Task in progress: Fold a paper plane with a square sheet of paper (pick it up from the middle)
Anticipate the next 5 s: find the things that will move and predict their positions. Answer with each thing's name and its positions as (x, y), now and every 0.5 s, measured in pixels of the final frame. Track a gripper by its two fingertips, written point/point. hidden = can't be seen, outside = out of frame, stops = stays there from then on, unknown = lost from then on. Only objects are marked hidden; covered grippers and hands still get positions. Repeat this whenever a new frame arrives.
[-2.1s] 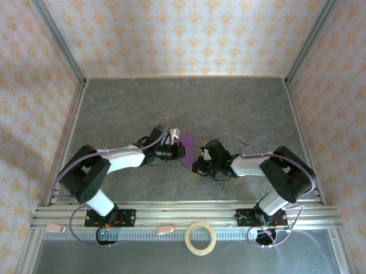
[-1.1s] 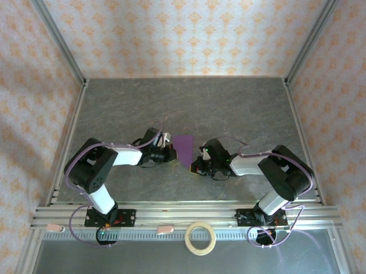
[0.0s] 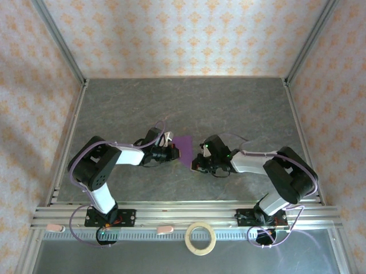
purple folded paper: (184, 151) (189, 152) (194, 154) (194, 154) (194, 154) (194, 154) (194, 154) (191, 149) (189, 145) stops
robot's left gripper: (180, 155)/(180, 155) (179, 155)/(180, 155) (176, 151)/(181, 149) (177, 153)/(183, 149) (180, 153)/(186, 149) (183, 152)/(188, 149) (186, 152)/(191, 149) (189, 150)/(190, 150) (186, 144)/(187, 143) (184, 140)/(188, 139) (184, 140)/(187, 139)
robot's right gripper: (191, 168)/(191, 168) (190, 168)/(190, 168) (201, 159)/(205, 160) (201, 153)/(207, 154) (202, 153)/(208, 154) (203, 156)/(208, 157) (204, 158)/(206, 159) (203, 156)/(208, 157) (213, 142)/(222, 144) (197, 156)/(203, 153) (196, 159)/(200, 156)

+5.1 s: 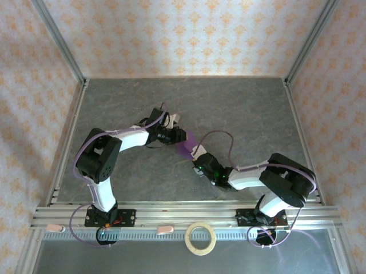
purple folded paper: (186, 144) (182, 146) (177, 148) (173, 149) (170, 149) stops
robot's left gripper: (184, 139)/(187, 138) (184, 139)/(187, 139) (181, 139)/(184, 138) (171, 143)/(174, 142) stops
robot's right gripper: (196, 158)/(200, 155) (197, 157)/(198, 156) (195, 157)/(195, 157) (184, 158)/(185, 157) stops

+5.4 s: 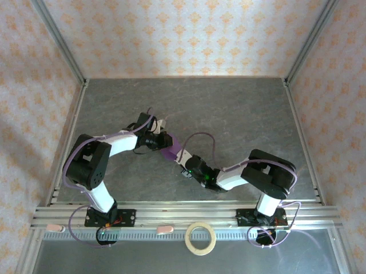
robot's left gripper: (171, 144)/(173, 144) (171, 144)/(173, 144) (159, 136)/(170, 132) (152, 134)/(164, 129) (155, 143)/(166, 137) (160, 144)/(164, 141) (161, 143)/(162, 143) (162, 142)/(163, 142) stops
robot's right gripper: (183, 160)/(185, 157) (183, 159)/(183, 158) (180, 158)/(180, 158) (176, 159)/(176, 159) (177, 159)/(177, 158) (176, 159)/(178, 157) (178, 160)/(182, 155) (179, 159)/(183, 153) stops

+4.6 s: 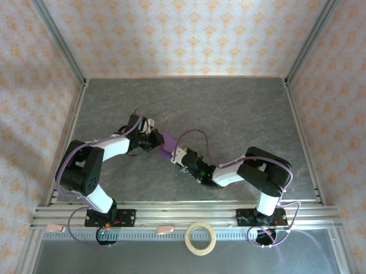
robot's left gripper: (163, 142)/(165, 141) (163, 142)/(165, 141) (163, 142)/(165, 141) (163, 142)/(165, 141) (163, 142)/(165, 141) (164, 140)/(165, 139) (164, 140)/(165, 139) (158, 142)/(167, 137) (145, 135)/(158, 128) (146, 141)/(157, 135) (153, 142)/(164, 136)
robot's right gripper: (180, 156)/(184, 151) (181, 155)/(183, 151) (180, 154)/(182, 152) (178, 156)/(182, 152) (177, 154)/(180, 150) (177, 154)/(181, 150) (179, 154)/(181, 152) (178, 156)/(178, 156) (174, 161)/(174, 161) stops

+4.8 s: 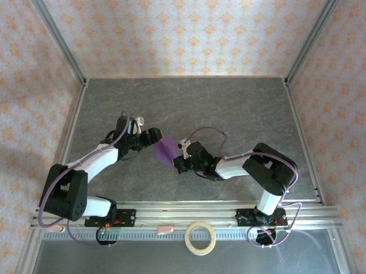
robot's left gripper: (150, 141)/(161, 135) (160, 144)/(171, 138) (164, 143)/(165, 142) (164, 142)/(165, 142) (165, 142)/(165, 142) (165, 142)/(165, 142) (165, 142)/(165, 142) (165, 142)/(165, 142) (150, 135)/(162, 129) (147, 140)/(156, 134) (152, 146)/(155, 144)
robot's right gripper: (174, 161)/(174, 161) (175, 160)/(175, 160) (174, 161)/(178, 158) (175, 163)/(180, 156) (178, 161)/(182, 156) (177, 159)/(180, 155) (176, 160)/(180, 155) (177, 158)/(178, 157) (175, 161)/(175, 161) stops

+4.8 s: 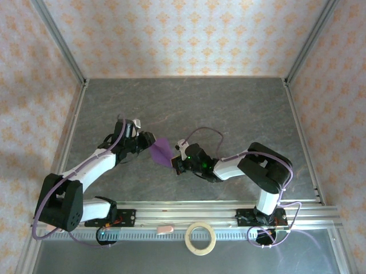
robot's left gripper: (151, 141)/(154, 139) (152, 146)/(154, 144) (151, 145)/(153, 143) (153, 145)/(155, 143) (158, 148)/(159, 147) (162, 149)/(164, 148) (168, 151)/(169, 150) stops

